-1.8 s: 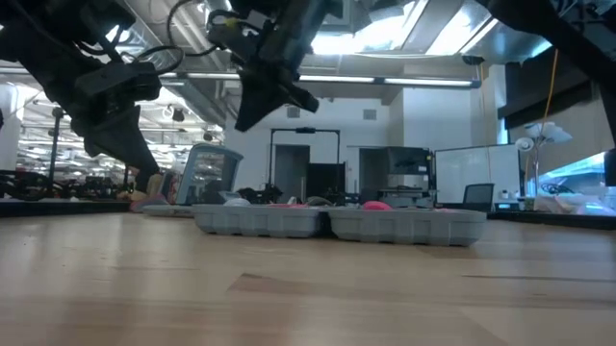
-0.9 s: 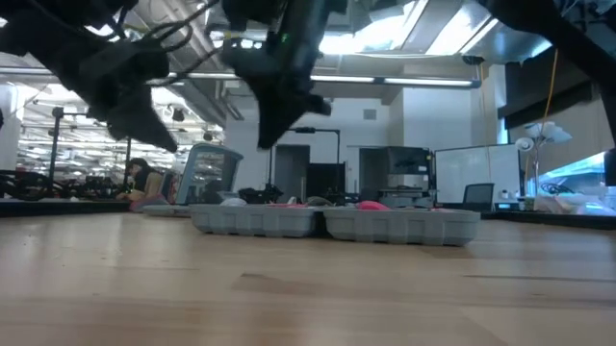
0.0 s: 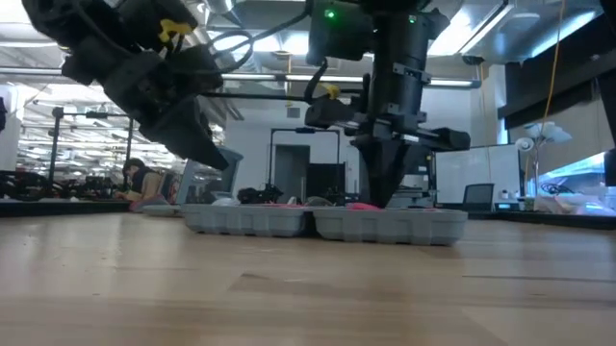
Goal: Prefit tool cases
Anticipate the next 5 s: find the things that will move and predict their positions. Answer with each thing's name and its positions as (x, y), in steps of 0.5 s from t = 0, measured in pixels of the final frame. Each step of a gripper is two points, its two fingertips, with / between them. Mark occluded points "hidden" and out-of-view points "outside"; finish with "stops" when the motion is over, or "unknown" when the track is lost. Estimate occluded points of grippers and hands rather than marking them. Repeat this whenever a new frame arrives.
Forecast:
gray plastic tool case: (324, 224) (321, 223) (321, 223) (321, 223) (326, 223) (350, 224) (343, 225) (344, 222) (345, 221) (352, 222) (352, 222)
robot's left gripper: (215, 178)/(215, 178) (260, 125)/(260, 125) (231, 157)/(231, 157) (257, 196)/(257, 196) (253, 201)/(253, 201) (248, 205)/(248, 205) (246, 206)/(246, 206) (247, 206)/(247, 206) (260, 195)/(260, 195) (259, 186)/(259, 186) (267, 100)/(267, 100)
robot's right gripper: (397, 204)/(397, 204) (405, 124)/(405, 124) (372, 153)/(372, 153) (361, 184)/(361, 184) (363, 189)/(363, 189) (420, 209)/(420, 209) (400, 210)/(400, 210) (390, 206)/(390, 206) (380, 164)/(380, 164) (377, 213)/(377, 213) (375, 136)/(376, 136)

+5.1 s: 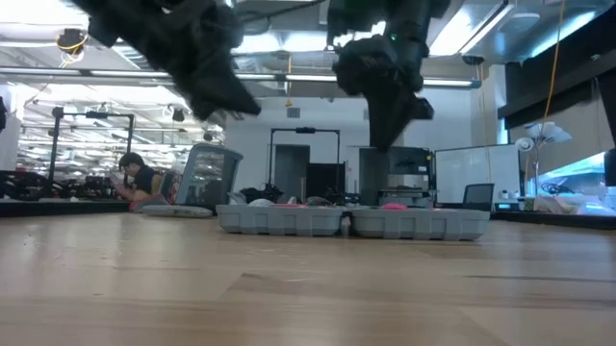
gray plastic tool case: (352, 222) (352, 222) (352, 222) (352, 222) (352, 222) (352, 222) (352, 222) (352, 222) (352, 222) (352, 222) (336, 221)
robot's left gripper: (253, 117)/(253, 117) (252, 128)/(252, 128) (247, 132)/(247, 132) (271, 100)/(271, 100) (285, 71)/(285, 71) (223, 111)/(223, 111) (229, 137)/(229, 137) (241, 153)/(241, 153) (248, 166)/(248, 166) (240, 184)/(240, 184) (184, 220)/(184, 220)
robot's right gripper: (382, 143)/(387, 146) (384, 159)/(409, 168) (355, 146)/(374, 156) (306, 122)/(311, 127) (274, 93)/(287, 110) (283, 106)/(299, 123) (346, 136)/(360, 147) (368, 120)/(368, 120) (439, 145)/(439, 145) (488, 197)/(488, 197) (452, 231)/(452, 231)

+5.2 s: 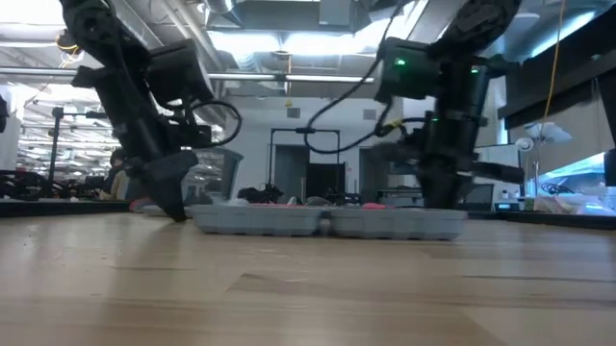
gray plastic tool case: (329, 221) (244, 220) (241, 220) (242, 220) (242, 220) (243, 219) (249, 214) (255, 210) (251, 188) (249, 180) (252, 200)
robot's left gripper: (179, 222)/(179, 222) (145, 228)/(145, 228) (154, 207)/(154, 207) (116, 213)/(116, 213) (129, 224)/(129, 224) (130, 230)/(130, 230) (151, 220)/(151, 220) (168, 198)/(168, 198) (209, 130)/(209, 130) (241, 149)/(241, 149) (246, 174)/(246, 174)
robot's right gripper: (435, 232)/(435, 232) (369, 231)/(369, 231) (390, 229)/(390, 229) (403, 218)/(403, 218) (392, 214)/(392, 214) (380, 209)/(380, 209) (368, 234)/(368, 234) (377, 239)/(377, 239) (366, 235)/(366, 235) (336, 224)/(336, 224) (365, 219)/(365, 219)

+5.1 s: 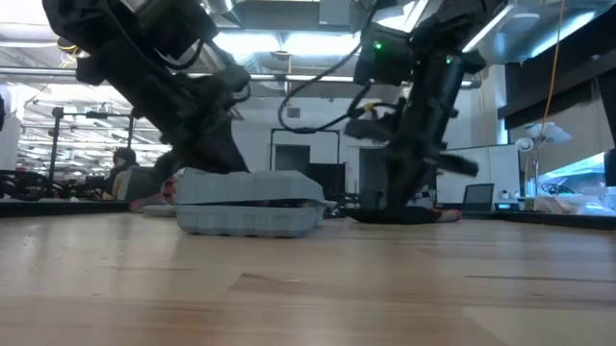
gray plastic tool case: (252, 204) (272, 206) (273, 207) (277, 207) (284, 208) (282, 208) (284, 208) (285, 208) (276, 208) (250, 207) (233, 207)
robot's left gripper: (246, 180)/(246, 180) (278, 201)/(278, 201) (280, 162)/(280, 162) (294, 202)/(294, 202) (294, 205)/(294, 205) (293, 206)/(293, 206) (290, 210)/(290, 210) (289, 211)/(289, 211) (280, 219)/(280, 219) (263, 174)/(263, 174) (182, 204)/(182, 204)
robot's right gripper: (389, 214)/(389, 214) (351, 161)/(351, 161) (328, 211)/(328, 211) (317, 194)/(317, 194) (373, 219)/(373, 219) (367, 204)/(367, 204) (329, 227)/(329, 227) (377, 227)/(377, 227) (327, 237)/(327, 237) (380, 208)/(380, 208) (360, 196)/(360, 196)

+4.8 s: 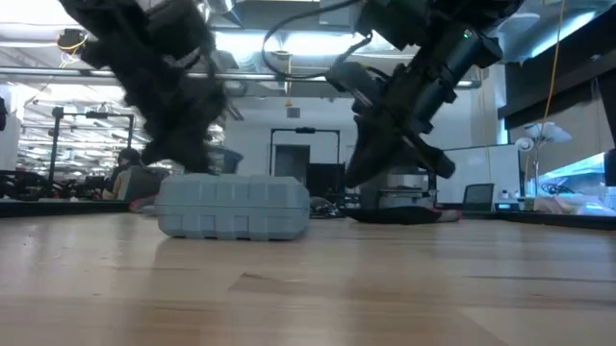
gray plastic tool case: (233, 207) (239, 207) (279, 208) (304, 210) stops
robot's left gripper: (223, 176)/(223, 176) (192, 225)/(192, 225) (233, 223)/(233, 223) (249, 182)/(249, 182) (167, 172)/(167, 172) (198, 126)/(198, 126) (202, 143)/(202, 143) (139, 230)/(139, 230) (162, 127)/(162, 127) (155, 54)/(154, 53) (153, 68)/(153, 68)
robot's right gripper: (351, 190)/(351, 190) (366, 203)/(366, 203) (392, 216)/(392, 216) (422, 207)/(422, 207) (400, 116)/(400, 116) (429, 124)/(429, 124) (477, 208)/(477, 208) (478, 210)/(478, 210) (468, 130)/(468, 130) (474, 92)/(474, 92) (472, 102)/(472, 102)

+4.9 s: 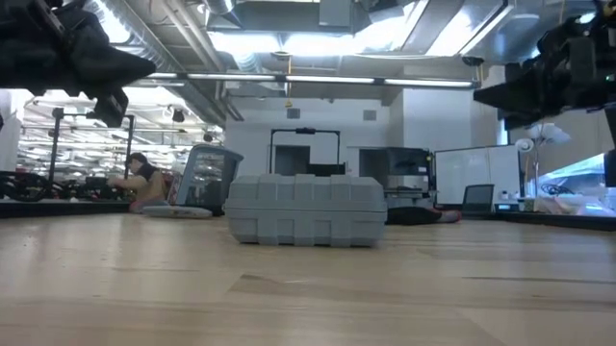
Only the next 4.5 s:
robot's left gripper: (154, 69)/(154, 69) (135, 60)/(135, 59) (143, 66)/(143, 66) stops

